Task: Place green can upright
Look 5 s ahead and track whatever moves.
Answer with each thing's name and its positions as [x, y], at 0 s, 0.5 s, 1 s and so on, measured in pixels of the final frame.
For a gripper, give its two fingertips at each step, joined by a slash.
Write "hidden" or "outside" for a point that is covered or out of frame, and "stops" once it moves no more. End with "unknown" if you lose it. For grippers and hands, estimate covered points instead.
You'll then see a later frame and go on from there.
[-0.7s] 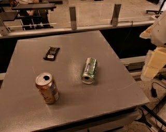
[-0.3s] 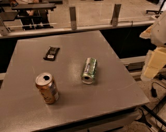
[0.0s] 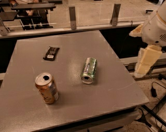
green can: [89, 71] [89, 71] [89, 71] [89, 71] [89, 71] [89, 71] [89, 71] [90, 68] [90, 66] [91, 61] [89, 52]
robot gripper: [129, 35]/[137, 76] [114, 34]/[127, 73] [97, 38]/[118, 73] [80, 43]/[110, 73] [72, 52]/[108, 74] [69, 61]/[107, 76] [69, 67]/[107, 78] [73, 66]/[102, 76] [77, 65]/[98, 74] [80, 59]/[94, 69] [79, 46]/[88, 59]

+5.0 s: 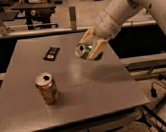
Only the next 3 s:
green can: [89, 52] [86, 51] [84, 52] [84, 54] [84, 56] [84, 59] [83, 61]
robot gripper: [79, 46]/[88, 59] [79, 43]/[83, 56] [80, 42]/[80, 54] [81, 44]/[81, 56] [81, 46]/[81, 58] [81, 47]/[81, 60] [81, 49]/[81, 62]

